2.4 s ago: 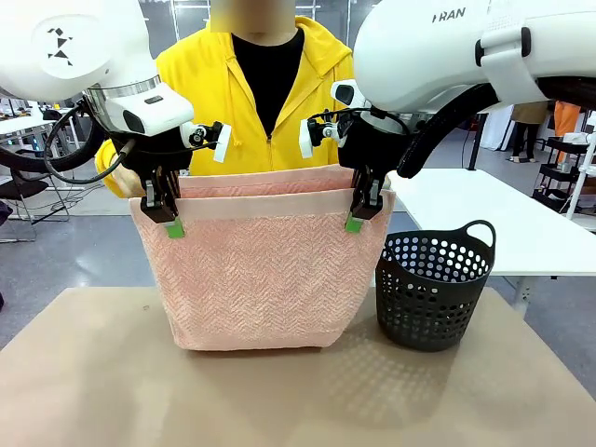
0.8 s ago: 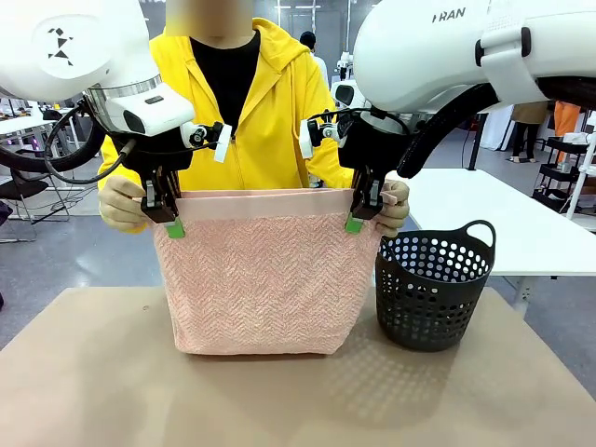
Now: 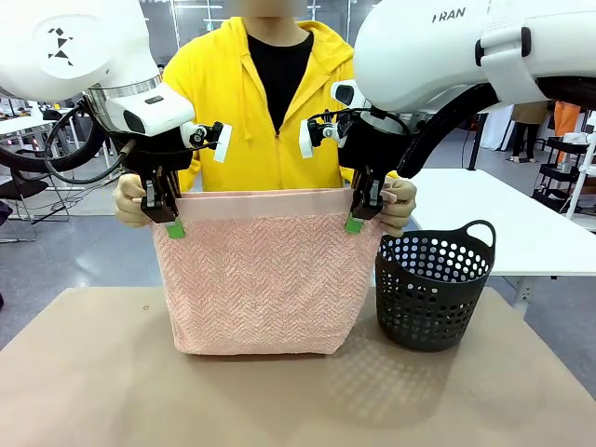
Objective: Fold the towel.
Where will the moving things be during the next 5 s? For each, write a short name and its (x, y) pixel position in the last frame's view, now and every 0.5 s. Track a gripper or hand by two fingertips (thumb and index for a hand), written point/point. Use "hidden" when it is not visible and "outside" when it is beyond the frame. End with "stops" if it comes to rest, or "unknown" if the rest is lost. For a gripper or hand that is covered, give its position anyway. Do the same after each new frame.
pink towel: (264, 268) (265, 269) (267, 264) (264, 257) (262, 259) (261, 260) (259, 261) (258, 260) (258, 258) (257, 257) (259, 239)
hand on the left: (152, 189)/(150, 200) (152, 187)/(151, 200) (155, 180)/(154, 197) (144, 167)/(148, 183) (143, 170)/(146, 187) (142, 172)/(145, 189) (142, 173)/(144, 190) outside outside outside outside
hand on the right: (382, 184)/(381, 195) (385, 183)/(383, 197) (388, 179)/(380, 199) (386, 169)/(381, 177) (386, 170)/(380, 181) (384, 171)/(379, 181) (381, 171)/(377, 181) outside outside outside outside
robot's left gripper: (177, 240)/(182, 227) (175, 230)/(180, 213) (165, 195)/(175, 162) (173, 186)/(182, 154) (183, 205)/(192, 178) (190, 218)/(192, 212) (192, 217)/(193, 215) stops
robot's right gripper: (351, 225)/(352, 234) (355, 200)/(357, 231) (364, 153)/(366, 187) (370, 143)/(371, 175) (357, 177)/(360, 203) (351, 205)/(351, 211) (349, 210)/(349, 212) stops

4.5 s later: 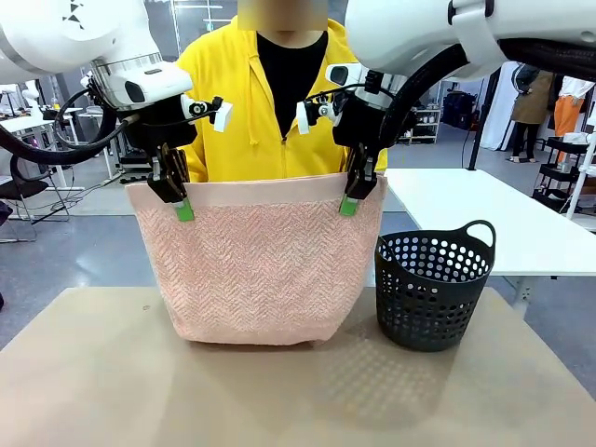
pink towel: (257, 257) (259, 239) (258, 237) (257, 237) (258, 233) (257, 229) (257, 231) (258, 236) (260, 238) (263, 239) (267, 235)
hand on the left: outside outside outside outside outside (171, 169)/(166, 184) (152, 168)/(146, 183) (147, 179)/(141, 194) (145, 182)/(147, 197) (145, 183)/(152, 198) (147, 179)/(156, 194)
hand on the right: outside outside outside (360, 259)/(354, 281) outside outside (376, 170)/(388, 196) (377, 174)/(383, 199) (377, 176)/(376, 198) (377, 176)/(371, 195) (381, 173)/(373, 188)
robot's right gripper: (346, 212)/(346, 213) (346, 212)/(346, 213) (346, 212)/(346, 213) (346, 212)/(346, 213) (346, 212)/(346, 213) (346, 212)/(346, 213) (346, 212)/(346, 213) (346, 212)/(346, 213) (346, 213)/(346, 214) (345, 210)/(346, 216) (344, 198)/(348, 218)

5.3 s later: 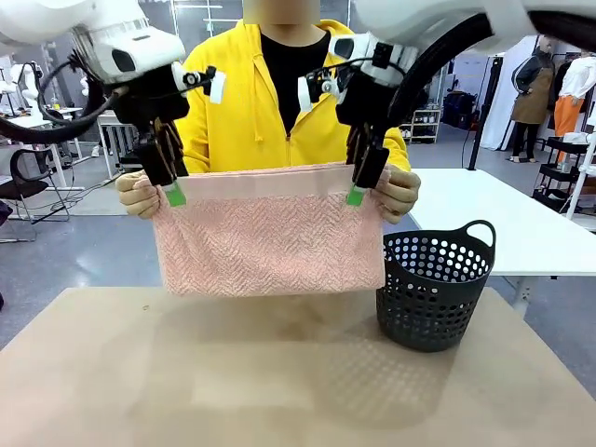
pink towel: (270, 232) (273, 229) (267, 242) (255, 306) (252, 332) (254, 328) (273, 323) (304, 318) (302, 318) (289, 368) (281, 383)
hand on the left: (149, 177)/(157, 191) (145, 176)/(161, 190) (144, 192)/(158, 207) (168, 288)/(158, 303) (190, 325)/(165, 329) (195, 312)/(173, 315) (241, 303)/(234, 311) (314, 296)/(330, 315) (299, 260)/(301, 271) (224, 264)/(220, 271) (205, 286)/(198, 294)
hand on the right: (383, 170)/(374, 184) (392, 175)/(381, 187) (384, 190)/(378, 202) (346, 278)/(357, 292) (319, 307)/(339, 315) (321, 309)/(339, 311) (329, 306)/(341, 309) (342, 300)/(346, 308) (311, 291)/(332, 301) (306, 340)/(332, 351) (325, 337)/(339, 353)
robot's left gripper: (179, 202)/(186, 178) (144, 142)/(121, 128) (115, 140)/(73, 130) stops
robot's right gripper: (349, 175)/(353, 202) (403, 130)/(383, 146) (441, 130)/(400, 141) stops

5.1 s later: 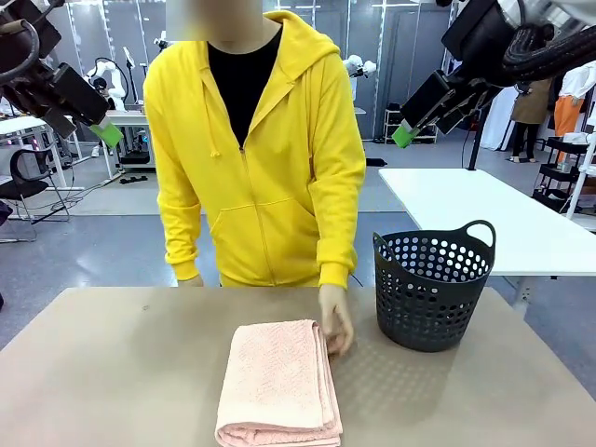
black perforated basket: (433, 287) (433, 287) (440, 271) (456, 231) (473, 191) (463, 180) (473, 179) stops
hand on the left: (201, 291)/(194, 299) (190, 291)/(183, 300) outside outside (362, 272)/(354, 279) (382, 267)/(375, 274) (384, 266)/(376, 275) (380, 271)/(371, 279) (378, 279)/(370, 287) (379, 289)/(372, 297) (382, 278)/(373, 288)
hand on the right: (329, 336)/(341, 354) (359, 262)/(356, 275) (404, 203)/(403, 227) (421, 185)/(420, 205) (438, 167)/(437, 183) (436, 159)/(434, 172) (442, 161)/(437, 177) outside outside outside outside
robot's left gripper: (115, 141)/(74, 132) (115, 141)/(74, 132) (115, 141)/(74, 132) (116, 144)/(75, 134) (137, 180)/(96, 174) (171, 232)/(130, 234) (204, 292)/(166, 302) (220, 330)/(188, 344) (233, 346)/(204, 363) (244, 354)/(217, 374) (254, 356)/(228, 377)

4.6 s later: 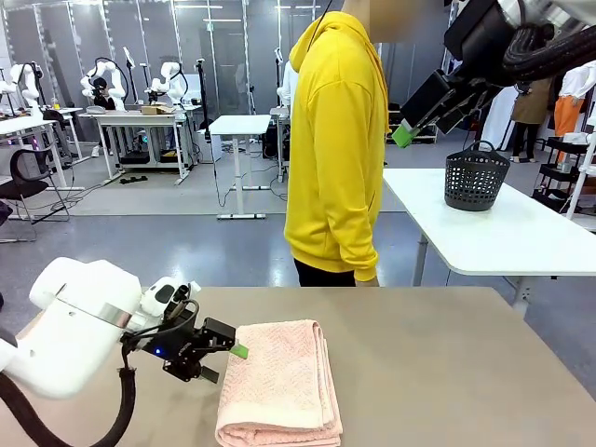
pink towel: (279, 386) (279, 386) (279, 386) (281, 386) (281, 386) (245, 382) (209, 377) (173, 372) (82, 364) (76, 369) (70, 374)
hand on the left: (379, 291)/(372, 299) (383, 273)/(374, 282) (389, 245)/(378, 252) (382, 245)/(371, 252) (389, 249)/(379, 256) (389, 258)/(378, 266) (389, 267)/(378, 275) (388, 277)/(377, 285) (385, 274)/(373, 282) (386, 266)/(376, 274) (388, 259)/(378, 267)
robot's left gripper: (247, 355)/(220, 375) (257, 357)/(231, 378) (262, 364)/(246, 379) (258, 370)/(253, 374) (258, 370)/(254, 373) (257, 370)/(253, 373) (241, 355)/(236, 359) (161, 342)/(157, 346) (76, 335)/(71, 338) (48, 352)/(41, 355) (49, 348)/(20, 361)

